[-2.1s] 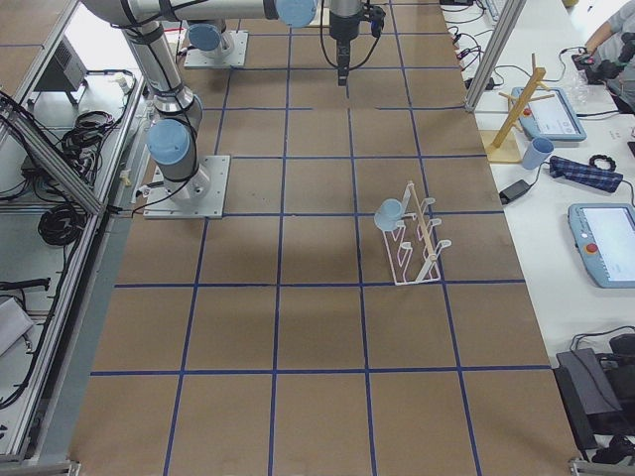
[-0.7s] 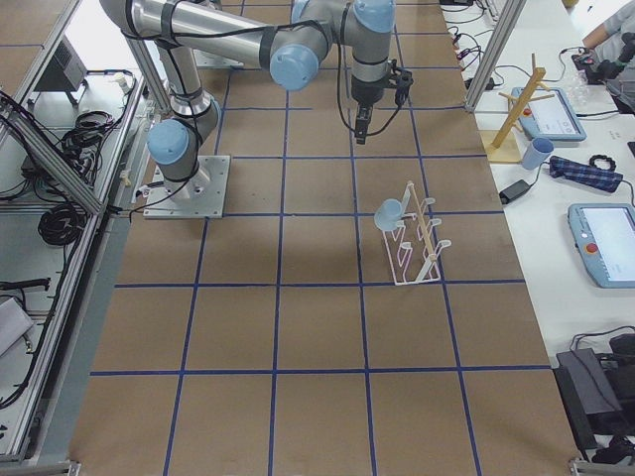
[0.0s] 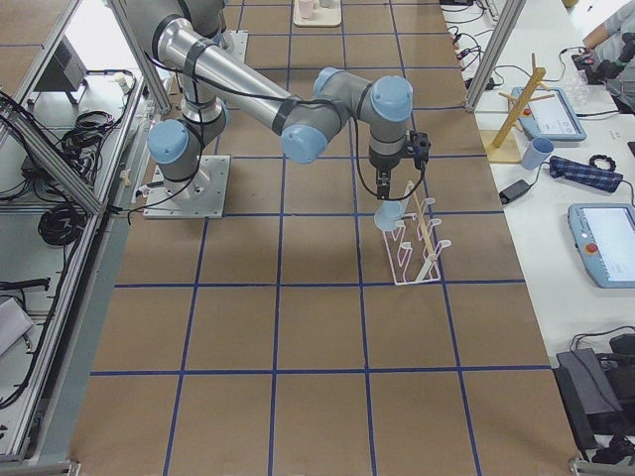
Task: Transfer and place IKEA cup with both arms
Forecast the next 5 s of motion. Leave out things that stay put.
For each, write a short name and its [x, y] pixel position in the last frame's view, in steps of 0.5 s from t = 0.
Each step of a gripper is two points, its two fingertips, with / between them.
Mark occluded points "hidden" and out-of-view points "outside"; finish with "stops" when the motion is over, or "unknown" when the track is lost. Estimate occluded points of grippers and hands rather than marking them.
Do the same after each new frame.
robot's left gripper: outside outside outside outside outside outside outside outside outside [334, 2]/outside [332, 11]/outside
robot's right gripper: [383, 174]/[383, 202] [383, 184]/[388, 213] [386, 198]/[392, 226] [386, 197]/[391, 226] [384, 196]/[389, 224] [384, 196]/[388, 224] [385, 194]/[388, 222] [388, 192]/[390, 220] [389, 194]/[392, 221] [389, 199]/[391, 222] [390, 201]/[392, 220]

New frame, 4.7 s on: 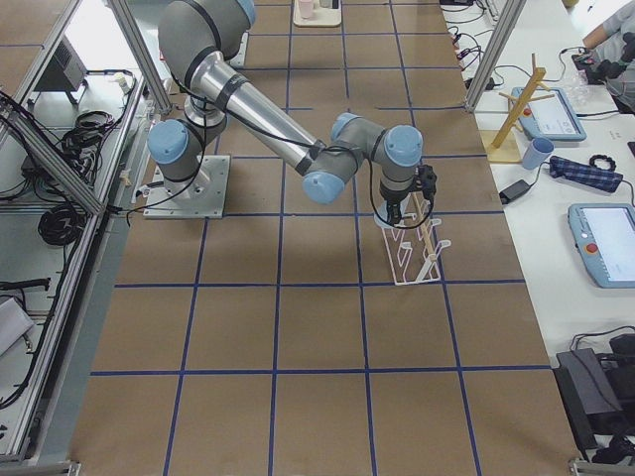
light blue cup: [388, 212] [389, 209] [391, 192] [393, 149] [395, 110] hidden hidden hidden hidden hidden hidden
robot's left gripper: [333, 7]/outside [333, 10]/outside [336, 4]/outside [335, 3]/outside outside outside [342, 0]/outside [346, 0]/outside outside outside outside
robot's right gripper: [389, 202]/[391, 221] [391, 198]/[393, 217] [390, 192]/[393, 211] [393, 168]/[397, 188] [394, 83]/[401, 104] [382, 24]/[393, 43] [366, 10]/[378, 28] outside/[357, 15] outside/[353, 14] outside/[353, 7] outside/[354, 11]

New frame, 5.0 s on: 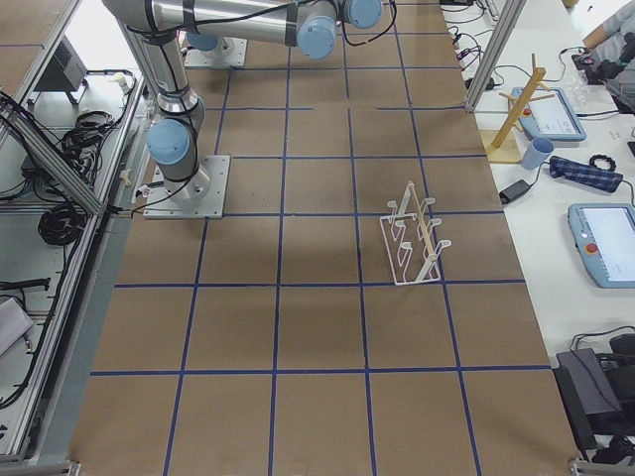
robot's left gripper: outside outside outside outside outside [348, 3]/[349, 2] [344, 3]/[345, 3] outside outside outside outside
robot's right gripper: outside/[354, 11] outside/[354, 14] outside/[356, 19] [344, 16]/[359, 43] [341, 48]/[357, 74] [342, 84]/[357, 107] [343, 71]/[348, 91] [346, 61]/[344, 82] [349, 63]/[348, 83] stops

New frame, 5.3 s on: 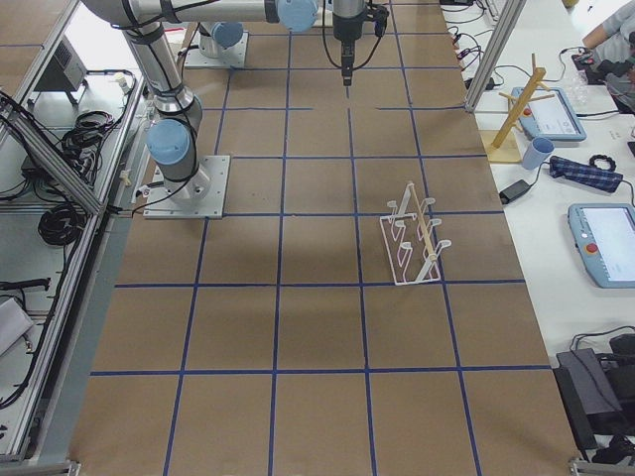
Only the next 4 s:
robot's left gripper: outside [323, 2]/[323, 2] outside/[319, 0] outside outside outside outside outside outside

